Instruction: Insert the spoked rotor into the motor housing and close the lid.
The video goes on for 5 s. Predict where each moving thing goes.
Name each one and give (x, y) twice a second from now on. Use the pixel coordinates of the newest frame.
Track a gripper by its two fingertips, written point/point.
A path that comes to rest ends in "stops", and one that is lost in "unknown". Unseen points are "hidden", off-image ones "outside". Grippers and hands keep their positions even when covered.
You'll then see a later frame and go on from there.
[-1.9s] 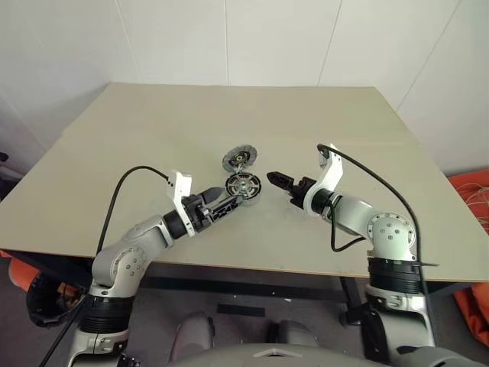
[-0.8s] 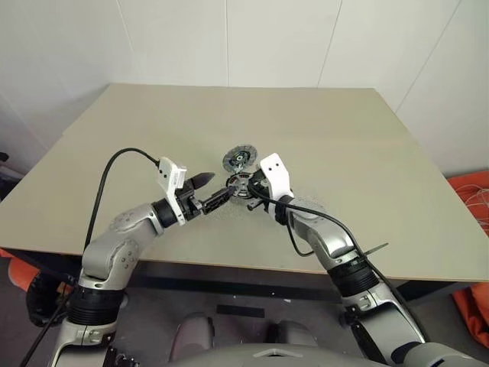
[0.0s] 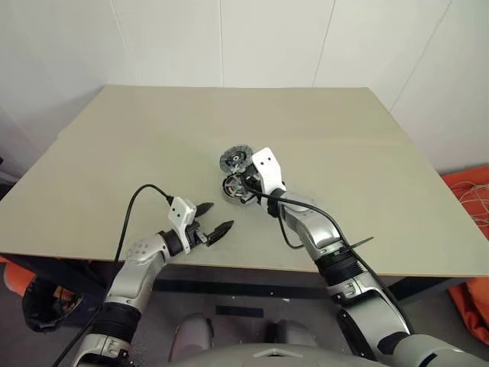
round grey motor housing: (240, 189) (239, 190) (239, 190) (239, 190) (239, 190) (239, 190) (237, 189) (257, 182) (273, 203) (264, 198) (248, 200)
spoked rotor: (240, 187) (239, 187) (239, 187) (239, 187) (239, 187) (239, 187) (237, 186) (257, 179) (273, 199) (264, 194) (248, 196)
round grey motor lid: (236, 158) (235, 159) (235, 159) (235, 159) (235, 159) (235, 159) (230, 160) (260, 151) (278, 173) (274, 170) (259, 171)
left gripper: (214, 203)/(234, 221) (210, 202)/(230, 218) (210, 198)/(229, 214) (216, 192)/(234, 208) (218, 202)/(222, 206) (217, 205)/(218, 208) (216, 207)/(218, 209) (217, 205)/(219, 207) stops
right gripper: (235, 185)/(244, 175) (234, 187)/(242, 177) (243, 190)/(250, 180) (237, 202)/(245, 185) (237, 206)/(243, 188) (237, 203)/(241, 186) (236, 197)/(238, 187) (249, 190)/(251, 181) (262, 207)/(264, 196) (248, 200)/(252, 191) (234, 198)/(239, 192)

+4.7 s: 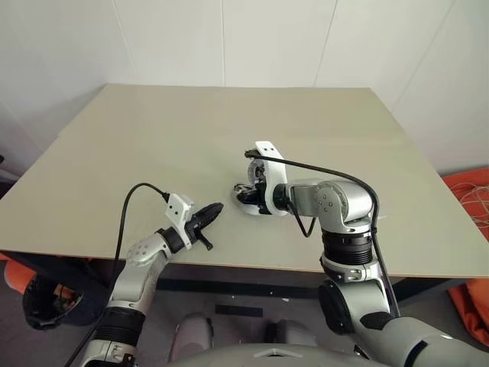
round grey motor housing: (253, 198) (245, 202) (236, 206) (231, 210) stops
spoked rotor: (253, 193) (245, 198) (236, 202) (231, 207) stops
round grey motor lid: (264, 171) (256, 172) (247, 174) (241, 178) (239, 179) (239, 179) (239, 180) (240, 179) (240, 179) (242, 179) (247, 180)
left gripper: (222, 203)/(223, 205) (219, 207)/(220, 209) (216, 211)/(217, 214) (211, 218)/(213, 221) (212, 217)/(213, 220) (220, 208)/(221, 211) (224, 200)/(226, 203) (223, 198)/(225, 201) (220, 201)/(221, 204) (214, 207)/(215, 209) (211, 209)/(212, 211)
right gripper: (237, 196)/(241, 190) (233, 199)/(237, 193) (229, 202)/(233, 197) (228, 203)/(233, 200) (244, 217)/(249, 203) (239, 224)/(246, 205) (233, 228)/(240, 207) (233, 226)/(239, 209) (234, 224)/(238, 209) (233, 226)/(238, 208) (232, 223)/(236, 209)

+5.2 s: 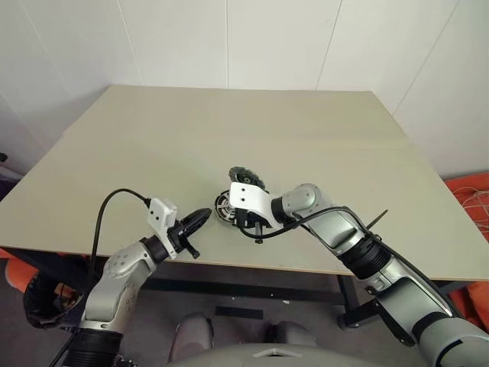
round grey motor housing: (233, 209) (261, 205) (289, 200) (287, 205) (272, 204) (263, 205) (266, 207) stops
spoked rotor: (233, 206) (261, 202) (289, 198) (287, 202) (272, 201) hidden (267, 204) (267, 204) (268, 204) (268, 204) hidden
round grey motor lid: (248, 180) (283, 183) (318, 187) (316, 191) (298, 189) (287, 191) (291, 196) (293, 196) (285, 198) (277, 199) (270, 204)
left gripper: (210, 208)/(212, 211) (207, 205)/(209, 208) (204, 202)/(206, 204) (213, 190)/(215, 192) (220, 189)/(222, 191) (217, 191)/(219, 193) (220, 190)/(222, 192) (222, 191)/(224, 194) (221, 195)/(223, 197) (220, 200)/(222, 202) (224, 200)/(225, 203)
right gripper: (232, 222)/(236, 209) (254, 217)/(258, 204) (275, 212)/(280, 199) (272, 215)/(279, 205) (255, 210)/(261, 203) (232, 207)/(243, 202) (242, 144)/(246, 141) (303, 177)/(305, 174) (298, 193)/(300, 191) (277, 198)/(277, 196) (266, 205)/(267, 203)

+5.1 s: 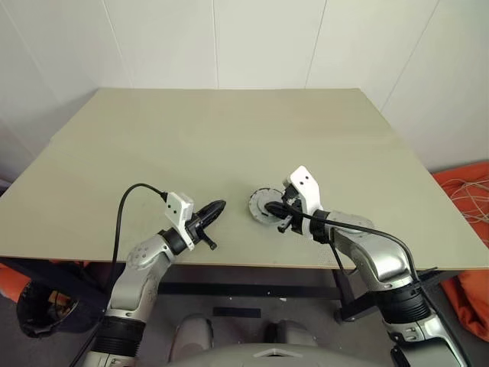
right gripper: (264, 206)/(265, 204) (260, 207)/(271, 194) (256, 213)/(274, 192) (258, 214)/(274, 193) (260, 214)/(275, 193) (260, 208)/(276, 191) (260, 209)/(276, 192) (258, 208)/(274, 192) stops

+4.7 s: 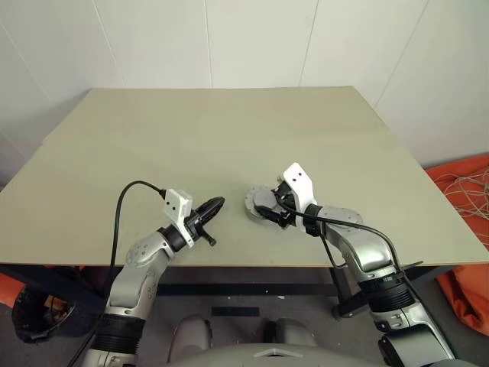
round grey motor housing: (264, 206) (264, 206) (264, 206) (264, 206) (266, 206) (269, 207) (270, 208) (272, 209) stops
round grey motor lid: (264, 202) (264, 202) (264, 202) (264, 202) (266, 203) (269, 204) (270, 204) (272, 205) stops
left gripper: (223, 196)/(225, 199) (232, 195)/(233, 197) (240, 193)/(241, 196) (253, 190)/(254, 193) (258, 192)/(258, 195) (263, 193)/(263, 196) (267, 194)/(267, 197) stops
right gripper: (254, 207)/(270, 190) (254, 207)/(270, 191) (254, 208)/(270, 191) (254, 208)/(270, 191) (258, 210)/(275, 192) (262, 213)/(280, 194) (268, 213)/(287, 193) (276, 207)/(295, 199) (283, 200)/(303, 205) (287, 196)/(307, 211) (280, 201)/(297, 216)

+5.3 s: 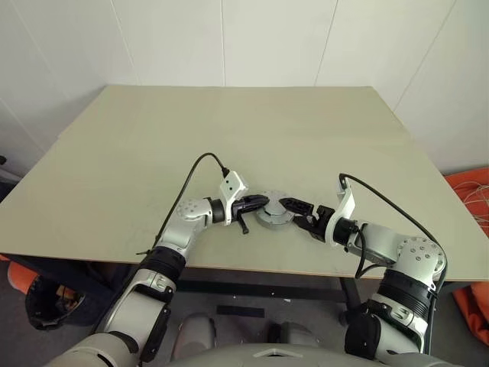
round grey motor housing: (274, 209) (272, 210) (269, 207) (268, 205) (265, 186) (247, 172) (240, 174) (231, 180) (232, 181) (224, 183) (192, 174)
round grey motor lid: (274, 206) (272, 206) (269, 203) (268, 200) (265, 181) (247, 167) (240, 169) (231, 175) (232, 177) (224, 179) (192, 170)
left gripper: (269, 197)/(269, 200) (267, 196)/(267, 200) (267, 195)/(267, 198) (267, 191)/(267, 194) (228, 206)/(227, 208) (222, 180)/(225, 196) (222, 177)/(230, 195) (228, 172)/(235, 196) (230, 175)/(232, 194) (223, 177)/(223, 195) (194, 166)/(194, 183)
right gripper: (279, 200)/(293, 219) (276, 204)/(286, 223) (274, 209)/(280, 219) (273, 206)/(280, 218) (270, 187)/(275, 200) (253, 175)/(260, 187) (247, 177)/(254, 189) (238, 183)/(245, 196) (240, 182)/(248, 197) (249, 180)/(258, 198) (254, 187)/(267, 204)

